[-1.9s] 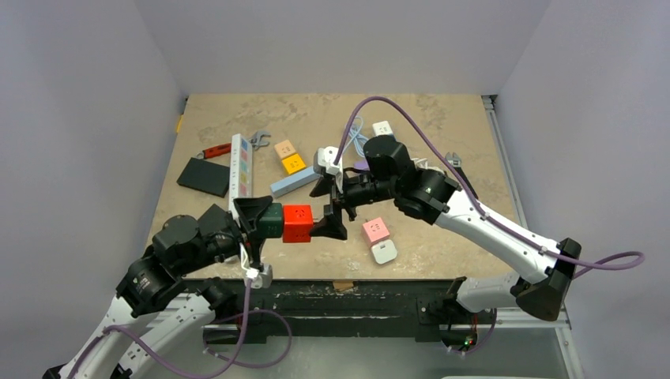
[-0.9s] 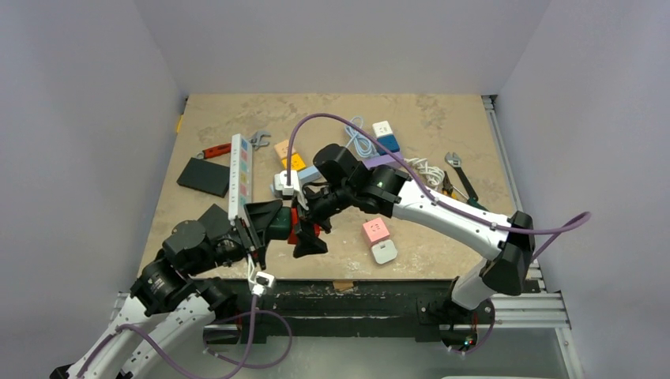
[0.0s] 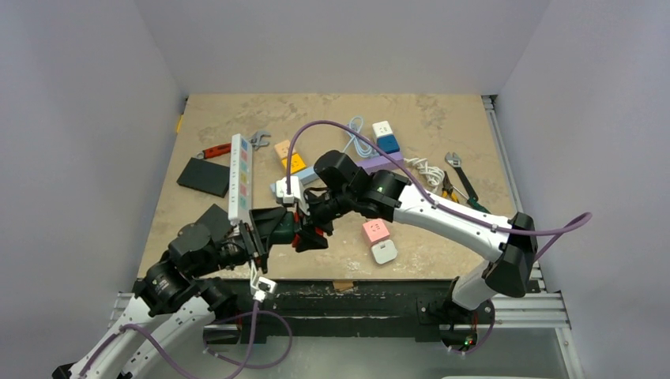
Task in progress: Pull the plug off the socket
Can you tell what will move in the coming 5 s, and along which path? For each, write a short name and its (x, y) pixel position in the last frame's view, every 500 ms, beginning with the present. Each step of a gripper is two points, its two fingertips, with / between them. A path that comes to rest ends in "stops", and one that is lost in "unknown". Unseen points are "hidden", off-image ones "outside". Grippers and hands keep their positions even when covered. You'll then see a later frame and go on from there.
red cube socket: (305, 229) (309, 237) (331, 237) (354, 197) (405, 207) (424, 223) stops
flat white plug adapter: (384, 251) (384, 251) (384, 251) (384, 251) (384, 251) (384, 251) (384, 251) (384, 251) (384, 251) (382, 252) (367, 247)
robot's left gripper: (287, 209)/(286, 221) (289, 218)/(287, 228) (277, 214)/(276, 224) (280, 207)/(277, 224) (280, 213)/(282, 232) (282, 221)/(286, 237) (279, 225)/(283, 241) (280, 221)/(287, 249) (279, 194)/(291, 223) (270, 194)/(284, 223) (267, 192)/(282, 222)
robot's right gripper: (296, 248)/(293, 228) (302, 253)/(299, 233) (325, 267)/(324, 249) (342, 199)/(354, 187) (398, 205)/(415, 209) (416, 218)/(431, 226) (416, 219)/(438, 232) (415, 200)/(441, 215) (366, 209)/(396, 206) (355, 232)/(381, 222) (357, 228)/(373, 226)

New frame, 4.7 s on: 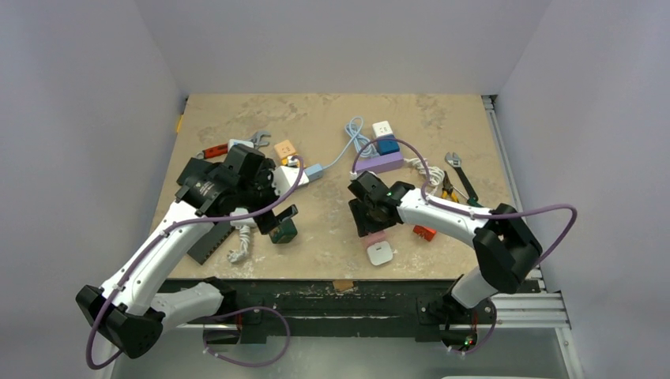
pink cube socket: (374, 232) (357, 224) (340, 217) (341, 216) (341, 216) (339, 217) (334, 219) (328, 228) stops
flat white plug adapter: (380, 252) (354, 243) (330, 233) (330, 233) (330, 233) (328, 233) (322, 232) (312, 232) stops
robot's left gripper: (269, 193)/(283, 223) (267, 194)/(281, 224) (265, 202)/(278, 232) (265, 202)/(277, 233) (262, 202)/(275, 234) (260, 198)/(274, 230) (258, 200)/(272, 232) (257, 200)/(270, 232) stops
robot's right gripper: (362, 233)/(376, 228) (349, 220)/(364, 225) (333, 206)/(351, 219) (333, 194)/(353, 187) (349, 208)/(351, 184) (352, 223)/(349, 200) (340, 225)/(334, 203) (330, 227)/(324, 208) (346, 255)/(340, 225) (319, 237)/(329, 210) (319, 239)/(337, 219)

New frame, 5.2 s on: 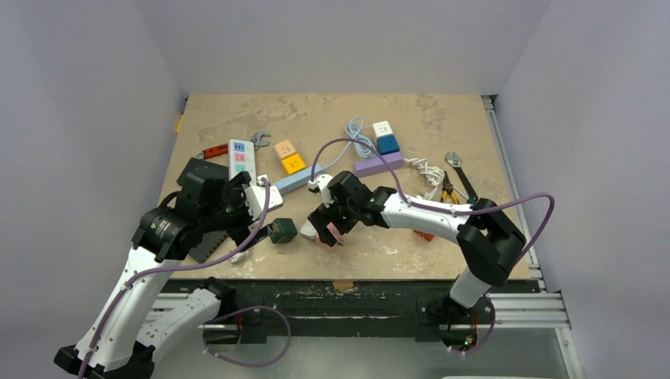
pink cube socket: (331, 232) (327, 236) (326, 236) hidden (314, 232) (304, 233) (299, 233) (296, 236) (293, 242) (295, 242) (329, 247)
flat white plug adapter: (311, 228) (312, 226) (312, 223) (310, 221) (294, 224) (282, 227) (277, 228) (273, 229) (274, 236) (275, 236) (269, 227)
robot's left gripper: (252, 200)/(267, 233) (252, 200)/(266, 232) (249, 203)/(263, 236) (250, 205)/(260, 242) (265, 220)/(268, 255) (280, 212)/(280, 240) (284, 217)/(284, 230) (286, 223)/(285, 226) (286, 224)/(285, 229) (286, 225)/(285, 228) (283, 221)/(282, 223)
robot's right gripper: (321, 240)/(339, 220) (322, 249)/(339, 229) (321, 243)/(331, 230) (318, 234)/(327, 219) (310, 247)/(315, 230) (300, 248)/(303, 231) (293, 248)/(296, 232) (290, 249)/(292, 233) (288, 254)/(290, 238) (291, 254)/(292, 238) (324, 257)/(328, 241)

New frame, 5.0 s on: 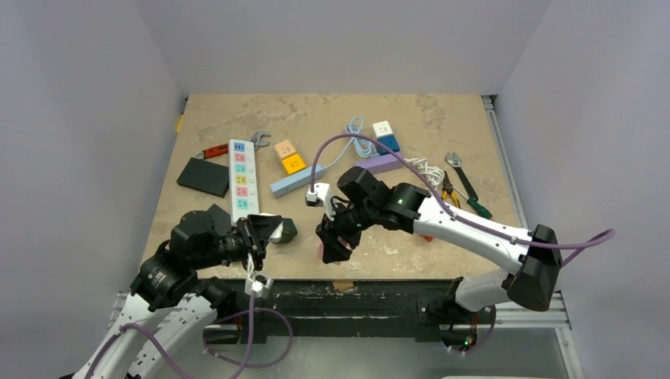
pink cube socket: (330, 247) (378, 212) (397, 222) stops
flat white plug adapter: (269, 227) (287, 237) hidden hidden hidden (297, 243) stops
robot's left gripper: (283, 221)/(282, 223) (301, 231)/(299, 234) (313, 235)/(312, 238) (318, 240)/(317, 243) (316, 243)/(316, 252) (313, 230)/(316, 261) (305, 177)/(316, 208) (296, 187)/(308, 215) (290, 185)/(303, 214) stops
robot's right gripper: (324, 256)/(329, 241) (368, 216)/(384, 211) (386, 220)/(402, 222) (392, 223)/(409, 227) (387, 203)/(411, 209) (391, 169)/(416, 180) (372, 158)/(396, 170) (365, 154)/(388, 167) (357, 158)/(378, 169) (366, 165)/(380, 172) (356, 162)/(379, 170)

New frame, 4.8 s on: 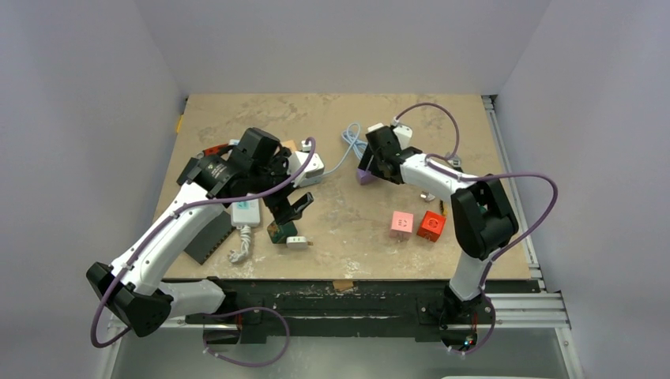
purple power strip: (379, 168) (379, 168) (381, 168) (383, 173) (378, 179) (371, 182) stops
blue cube adapter: hidden hidden (381, 147) (367, 151) (361, 159) (355, 165) (353, 168) stops
white cube adapter: (377, 132) (374, 133) (367, 136) (350, 148) hidden hidden hidden hidden hidden hidden hidden
light blue power strip: (296, 180) (296, 180) (293, 180) (284, 182) (282, 183) stops
peach cube adapter: (287, 149) (287, 149) (290, 149) hidden hidden (303, 158) (304, 159) hidden hidden hidden hidden
robot's left gripper: (288, 187)/(302, 216) (286, 186)/(300, 216) (285, 187)/(299, 216) (311, 176)/(324, 202) (339, 167)/(345, 197) (349, 163)/(351, 192) (345, 170)/(346, 188) (346, 175)/(346, 178) (342, 180)/(342, 184) (340, 181)/(340, 185) (324, 155)/(331, 182)
robot's right gripper: (366, 166)/(386, 174) (355, 168)/(377, 176) (370, 174)/(376, 176) (369, 186)/(376, 187) (367, 197)/(373, 198) (362, 198)/(368, 199) (360, 199)/(366, 199) (362, 199)/(368, 199) (364, 201)/(371, 201) stops

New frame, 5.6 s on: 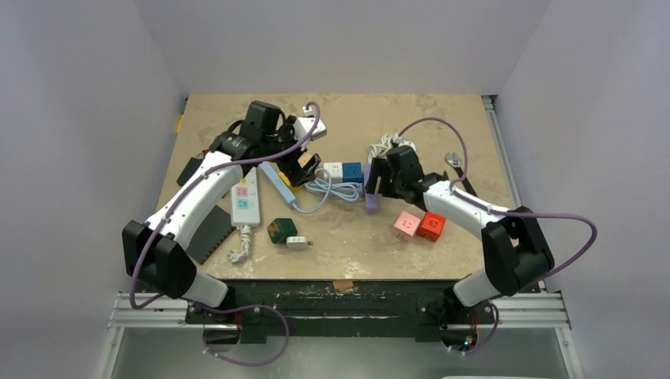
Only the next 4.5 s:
robot's left gripper: (301, 153)/(316, 178) (290, 162)/(305, 190) (312, 179)/(319, 212) (320, 164)/(328, 197) (314, 148)/(325, 173) (307, 154)/(319, 180) (294, 163)/(309, 186) (297, 171)/(312, 193) (284, 161)/(302, 182) (276, 165)/(295, 186)
robot's right gripper: (366, 187)/(386, 190) (361, 165)/(377, 168) (367, 166)/(382, 168) (361, 186)/(382, 188) (363, 185)/(376, 186) (356, 181)/(360, 183) (362, 183)/(375, 186) (346, 159)/(363, 158) (331, 187)/(346, 179) (346, 189)/(347, 188)

